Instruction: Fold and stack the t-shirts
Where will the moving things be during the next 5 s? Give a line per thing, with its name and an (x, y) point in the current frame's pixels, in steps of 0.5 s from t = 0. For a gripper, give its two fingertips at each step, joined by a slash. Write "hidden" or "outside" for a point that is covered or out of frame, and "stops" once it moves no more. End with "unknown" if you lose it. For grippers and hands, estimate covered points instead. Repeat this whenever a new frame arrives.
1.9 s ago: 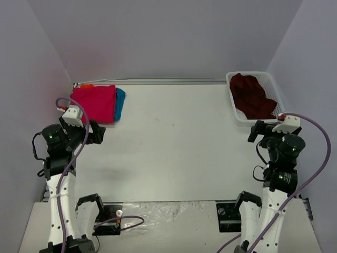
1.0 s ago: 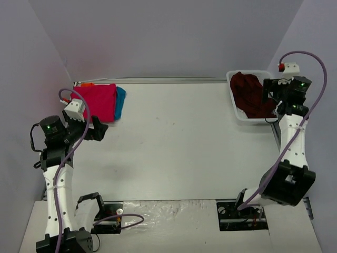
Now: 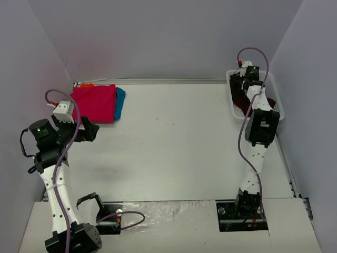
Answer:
dark red t-shirt: (251, 96) (248, 91) (245, 89) (242, 85) (213, 97) (180, 136) (171, 148) stops
left gripper: (93, 140)/(99, 126) (90, 140)/(96, 127) (91, 141)/(97, 127) (92, 142)/(98, 127) (93, 143)/(99, 127) (93, 144)/(99, 127) (98, 136)/(109, 122) (137, 116)/(130, 96) (147, 114)/(150, 108) (145, 114)/(157, 116) (151, 120)/(157, 120)
right gripper: (235, 92)/(243, 94) (236, 90)/(239, 91) (240, 86)/(242, 87) (238, 78)/(240, 80) (214, 76)/(216, 78) (184, 127)/(191, 135) (184, 144)/(195, 154) (201, 133)/(213, 150) (209, 131)/(219, 147) (213, 132)/(222, 147) (210, 135)/(219, 145)

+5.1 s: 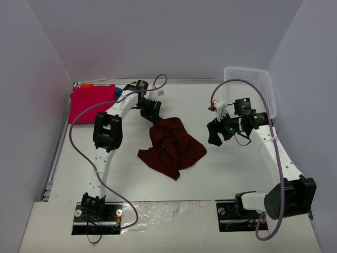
dark red t-shirt: (171, 148) (171, 148) (171, 148) (160, 139) (141, 129) (137, 134) (136, 134) (136, 134) (136, 134) (140, 134) (157, 117)
left gripper: (152, 121)/(157, 121) (152, 120)/(155, 120) (152, 121)/(154, 121) (130, 115)/(132, 114) (115, 120)/(116, 118) (117, 139)/(118, 137) (112, 141)/(113, 138) (110, 141)/(112, 139) (110, 142)/(112, 139) (108, 139)/(110, 136) (101, 124)/(103, 122)
right gripper: (210, 136)/(219, 145) (169, 144)/(182, 152) (161, 145)/(173, 152) (188, 129)/(196, 133) (210, 111)/(216, 112) (175, 120)/(182, 134) (155, 115)/(165, 127) (144, 123)/(155, 132) (148, 125)/(155, 129) (159, 124)/(162, 126) (202, 99)/(205, 100)

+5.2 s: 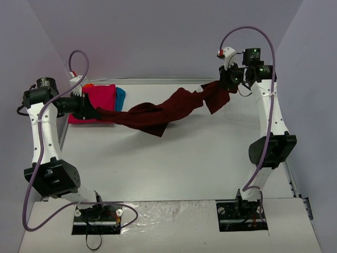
dark red t-shirt: (166, 109) (161, 135) (160, 137) (160, 138) (160, 139) (160, 139) (160, 139) (160, 139) (161, 140) (163, 132) (168, 117)
left gripper: (98, 118)/(100, 115) (102, 126)/(103, 124) (104, 132)/(106, 129) (107, 138)/(109, 135) (109, 142)/(111, 139) (110, 143)/(112, 140) (110, 143)/(112, 141) (111, 144)/(112, 142) (111, 145)/(112, 142) (108, 129)/(109, 126) (103, 110)/(104, 107)
right gripper: (223, 87)/(226, 89) (214, 115)/(224, 114) (215, 116)/(225, 114) (216, 117)/(226, 114) (206, 114)/(216, 116) (183, 113)/(192, 128) (171, 126)/(182, 141) (166, 127)/(176, 141) (168, 129)/(175, 137) (191, 113)/(194, 115) (225, 94)/(228, 96)

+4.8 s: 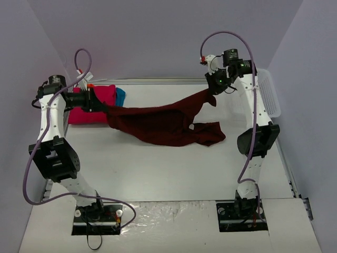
dark red t-shirt: (166, 123) (171, 110) (176, 161) (174, 165) (173, 166) (173, 166) (173, 166) (173, 166) (173, 166) (173, 165) (170, 163)
left gripper: (105, 111)/(106, 108) (100, 109)/(101, 106) (112, 146)/(105, 135) (113, 137)/(100, 122) (111, 135)/(102, 116) (114, 143)/(110, 124) (117, 145)/(117, 127) (120, 145)/(120, 130) (121, 147)/(123, 139) (120, 147)/(122, 146) (113, 129)/(115, 127)
right gripper: (212, 92)/(214, 94) (241, 96)/(243, 99) (235, 142)/(247, 158) (222, 127)/(232, 132) (213, 123)/(223, 124) (212, 124)/(221, 126) (212, 126)/(220, 127) (212, 127)/(220, 129) (212, 128)/(220, 129) (213, 129)/(220, 130) (206, 124)/(212, 128)

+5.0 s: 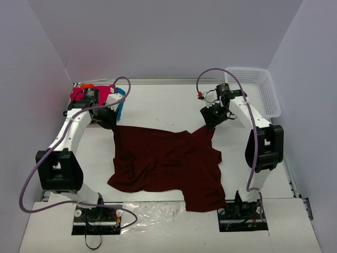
dark red t-shirt: (170, 163) (169, 164) (169, 165) (169, 165) (166, 153) (163, 149) (164, 155) (165, 142) (167, 109) (175, 103) (184, 133)
left gripper: (113, 129)/(115, 127) (111, 132)/(113, 131) (111, 135)/(114, 134) (112, 139)/(114, 137) (107, 126)/(110, 124) (103, 125)/(105, 122) (105, 129)/(108, 127) (111, 104)/(114, 102) (95, 85)/(97, 83) (76, 90)/(77, 86) (76, 92)/(77, 89)
right gripper: (206, 124)/(212, 128) (202, 123)/(208, 129) (199, 125)/(204, 131) (200, 129)/(203, 131) (212, 109)/(215, 111) (221, 106)/(224, 108) (220, 118)/(223, 120) (217, 92)/(219, 94) (243, 69)/(245, 72) (281, 74)/(281, 78) (280, 70)/(281, 74)

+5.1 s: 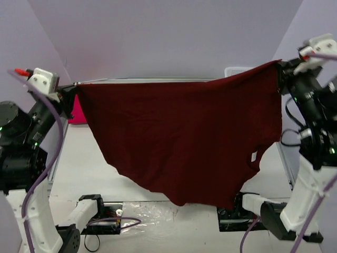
dark red t-shirt: (184, 134) (174, 131) (177, 138) (177, 139) (177, 139) (177, 139) (180, 135) (182, 132) stops
left gripper: (76, 90)/(77, 86) (107, 82)/(115, 80) (128, 101)/(136, 84) (117, 106)/(124, 96) (115, 119)/(122, 108) (114, 125)/(121, 113) (115, 126)/(122, 115) (117, 126)/(123, 117) (121, 119)/(126, 113) (126, 110)/(131, 107) (134, 106)/(139, 104)
right gripper: (277, 64)/(279, 69) (233, 71)/(245, 69) (218, 102)/(231, 99) (222, 99)/(228, 98) (205, 101)/(211, 100) (199, 104)/(203, 104) (205, 104)/(208, 104) (209, 104)/(212, 104) (210, 112)/(213, 112) (211, 122)/(214, 122) (217, 131)/(221, 130)

